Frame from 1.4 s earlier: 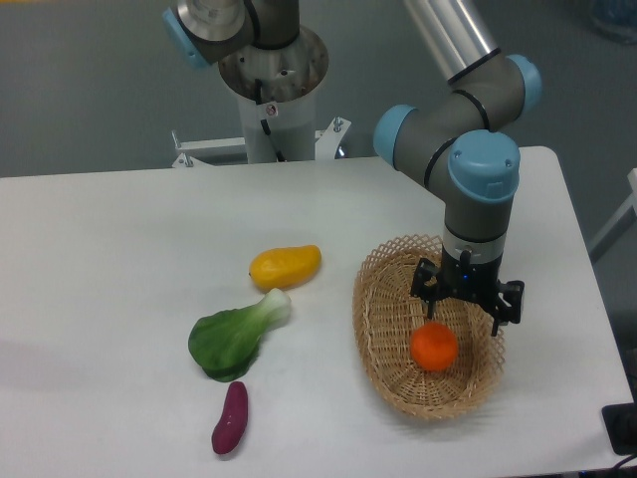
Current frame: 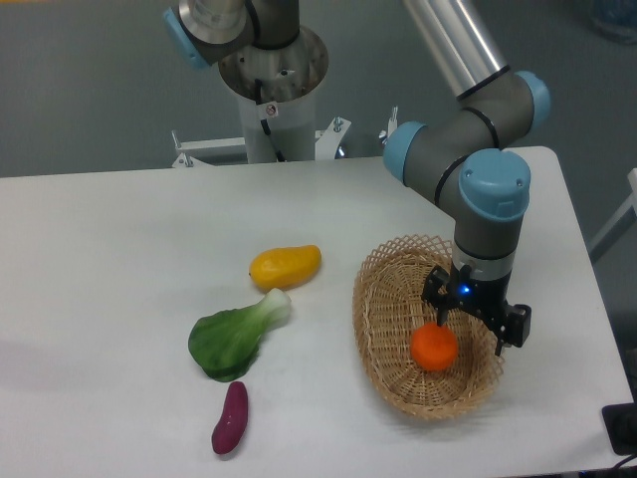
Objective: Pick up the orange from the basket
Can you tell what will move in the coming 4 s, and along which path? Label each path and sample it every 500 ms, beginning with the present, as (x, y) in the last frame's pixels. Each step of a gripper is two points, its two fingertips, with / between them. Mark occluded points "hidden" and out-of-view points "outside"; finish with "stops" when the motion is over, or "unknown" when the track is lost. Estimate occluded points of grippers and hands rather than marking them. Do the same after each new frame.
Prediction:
orange: (434, 347) (434, 347) (434, 347) (433, 347) (437, 348) (440, 347) (426, 336) (386, 329) (366, 328)
gripper: (502, 350)/(447, 323) (465, 341)/(421, 308) (463, 348)/(418, 317) (454, 356)/(409, 325) (451, 356)/(419, 334) (464, 357)/(432, 339) (453, 339)/(412, 329) (407, 330)/(363, 321) (388, 329)/(343, 320)

